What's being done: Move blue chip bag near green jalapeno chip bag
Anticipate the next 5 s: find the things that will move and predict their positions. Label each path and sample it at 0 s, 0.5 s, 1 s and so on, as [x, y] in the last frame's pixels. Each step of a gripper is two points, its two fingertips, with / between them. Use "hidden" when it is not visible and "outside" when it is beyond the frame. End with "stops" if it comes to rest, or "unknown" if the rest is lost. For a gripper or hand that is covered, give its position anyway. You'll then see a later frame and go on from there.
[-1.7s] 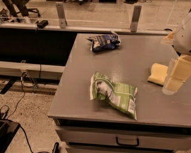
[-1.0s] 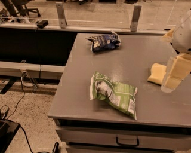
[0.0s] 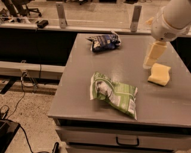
robot gripper: [147, 67]/[146, 23] [139, 60]/[138, 19] [135, 55]/[135, 14] [132, 50]/[133, 9] [130, 46]/[131, 4] [125, 43]/[127, 3] [119, 44]/[122, 6] [116, 46]/[121, 10] [112, 49]/[119, 15] [110, 52]/[117, 20] [109, 53]/[116, 22]

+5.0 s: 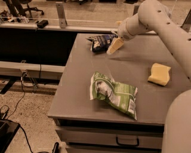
blue chip bag: [105, 42] [105, 42] [105, 42] [105, 42] [107, 42] [110, 39] [113, 39] [116, 43] [121, 48] [125, 54] [126, 59]
robot gripper: [109, 53]/[116, 22] [108, 49]/[114, 28] [108, 44]/[111, 33] [108, 41]/[110, 37] [109, 41]/[111, 37] [113, 36]/[114, 33] [117, 36]/[117, 33] [121, 39]/[121, 36] [126, 45]/[127, 41] [130, 50]/[131, 46] [132, 55]/[133, 51]

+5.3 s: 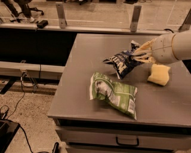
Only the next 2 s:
blue chip bag: [127, 62] [127, 66] [131, 73] [137, 79] [139, 80]
yellow sponge: [160, 74] [160, 74] [160, 75] [164, 75] [164, 74]
robot gripper: [132, 58]/[133, 54] [133, 63]/[133, 56] [132, 70]/[130, 53] [141, 81]/[132, 40] [148, 84]/[141, 34]

